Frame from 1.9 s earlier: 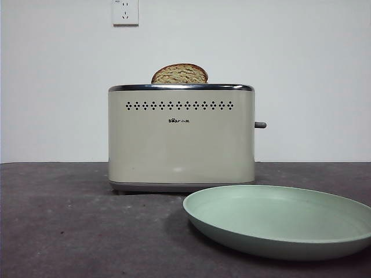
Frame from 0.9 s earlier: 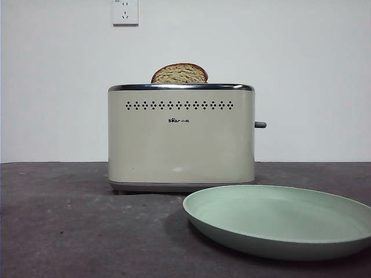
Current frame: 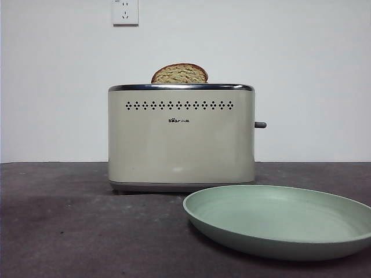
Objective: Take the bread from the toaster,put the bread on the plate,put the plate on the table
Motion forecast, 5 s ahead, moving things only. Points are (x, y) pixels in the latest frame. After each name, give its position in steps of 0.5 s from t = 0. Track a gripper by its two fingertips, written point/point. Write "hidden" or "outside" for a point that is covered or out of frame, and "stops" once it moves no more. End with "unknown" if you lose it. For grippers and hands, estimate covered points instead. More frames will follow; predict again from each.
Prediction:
slice of bread: (180, 97) (180, 97) (180, 97) (180, 97) (180, 97) (180, 97) (180, 97) (177, 89) (170, 22) hidden (93, 0)
left gripper: outside outside outside (85, 2)/(104, 0) (124, 26)/(145, 10) (152, 62)/(173, 52) (164, 75)/(183, 70) (172, 76)/(176, 75) outside outside outside
right gripper: outside outside outside outside outside outside outside outside outside (343, 104)/(370, 115) (328, 152)/(360, 162)

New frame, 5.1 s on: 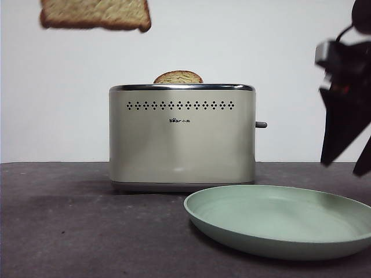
slice of bread: (93, 0) (62, 0) (68, 0) (100, 0) (136, 34) (157, 91) (165, 125) (167, 169) (162, 218) (163, 222) (163, 222)
pale green plate: (281, 222) (281, 222) (268, 209) (236, 171) (190, 140) (166, 131) (168, 135) (170, 172) (166, 220) (169, 226) (169, 226)
left gripper: outside outside outside outside (134, 14)/(139, 0) (144, 55)/(158, 28) (155, 61)/(173, 21) (159, 29)/(174, 0) outside outside outside
right gripper: (325, 165)/(356, 175) (324, 203)/(343, 206) (317, 198)/(324, 196) (289, 151)/(296, 150) (254, 119)/(262, 119) (235, 112)/(245, 113) (236, 115)/(245, 116) (235, 147)/(244, 148) (229, 196)/(245, 198) (237, 135)/(262, 146) (253, 4)/(275, 19)

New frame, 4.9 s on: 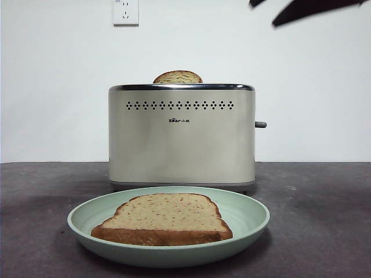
right gripper: (251, 6)/(274, 25) (258, 0)/(281, 3) stops

